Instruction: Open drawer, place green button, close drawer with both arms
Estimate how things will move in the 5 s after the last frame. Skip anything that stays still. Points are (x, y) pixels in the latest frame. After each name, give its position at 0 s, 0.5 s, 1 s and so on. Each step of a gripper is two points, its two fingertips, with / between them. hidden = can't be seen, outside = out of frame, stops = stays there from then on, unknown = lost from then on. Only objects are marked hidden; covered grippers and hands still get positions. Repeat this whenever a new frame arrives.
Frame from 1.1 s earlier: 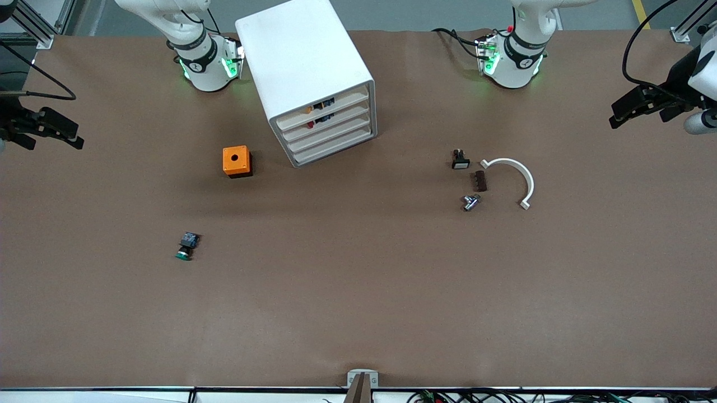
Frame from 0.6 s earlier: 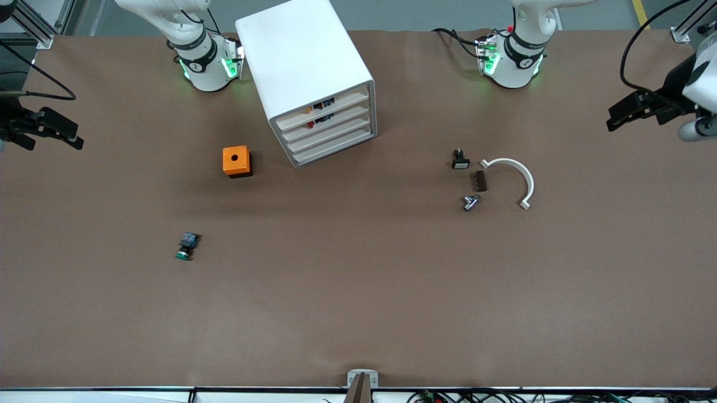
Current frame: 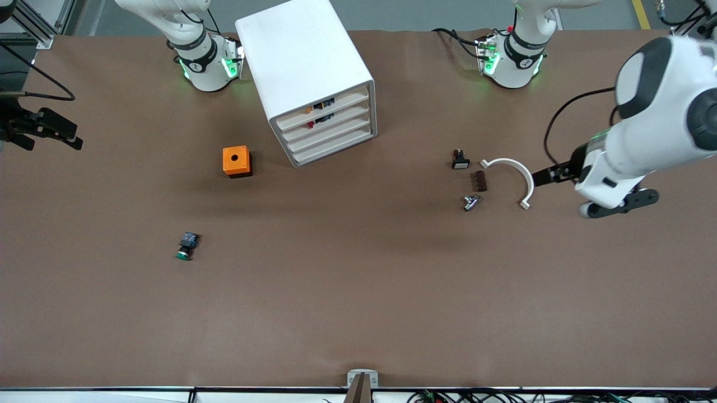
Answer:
green push button: (187, 246) (187, 246) (187, 246) (187, 246) (187, 246) (187, 246) (186, 244) (209, 231) (241, 214) (281, 195) (313, 183)
white drawer: (314, 112) (314, 112) (314, 112) (314, 112) (314, 112) (314, 112) (314, 112) (323, 128) (336, 150) stops
robot's left gripper: (536, 181)/(574, 171) (458, 209)/(483, 186) (401, 212)/(410, 182) (358, 194)/(356, 165) (342, 167)/(337, 154) (335, 148)/(330, 136) (329, 135)/(327, 131) (338, 151)/(336, 148) (352, 179)/(351, 175) (372, 215)/(368, 191) (409, 239)/(411, 205)
robot's right gripper: (36, 147)/(80, 146) (59, 190)/(99, 190) (97, 215)/(128, 222) (148, 231)/(175, 239) (163, 238)/(189, 246) (175, 239)/(200, 248) (184, 239)/(195, 243) (187, 225)/(197, 232) (241, 204)/(250, 213) (285, 186)/(293, 197) (325, 169)/(332, 179)

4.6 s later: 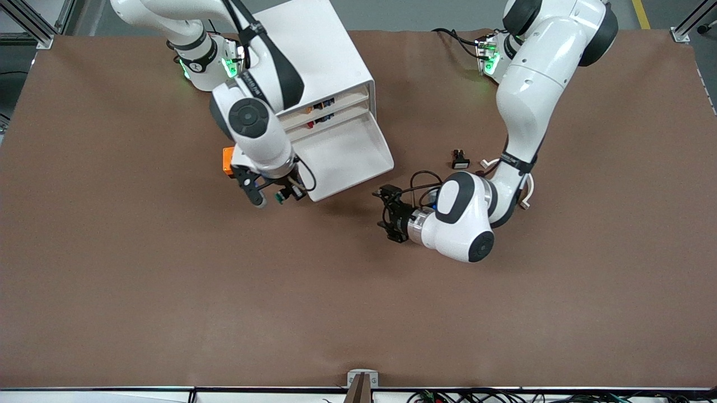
green push button: (287, 193) (317, 181) (337, 175) (340, 176) (344, 176) (338, 164) hidden (322, 133) stops
white drawer: (338, 153) (338, 153) (338, 153) (338, 153) (338, 153) (331, 141) (319, 121) (314, 112) stops
robot's left gripper: (380, 222)/(375, 194) (410, 240)/(415, 206) (411, 236)/(431, 209) (390, 226)/(415, 207) (369, 211)/(395, 197) (341, 182)/(367, 171) (320, 153)/(344, 139) (322, 165)/(345, 148) (421, 237)/(443, 210) (526, 223)/(556, 197) (587, 168)/(631, 154)
robot's right gripper: (292, 183)/(299, 193) (328, 168)/(335, 179) (345, 167)/(350, 178) (345, 162)/(355, 183) (304, 166)/(332, 184) (192, 185)/(231, 191) (100, 187)/(141, 186) (71, 181)/(113, 180) (59, 180)/(101, 179) (35, 177)/(77, 179) (38, 174)/(81, 174)

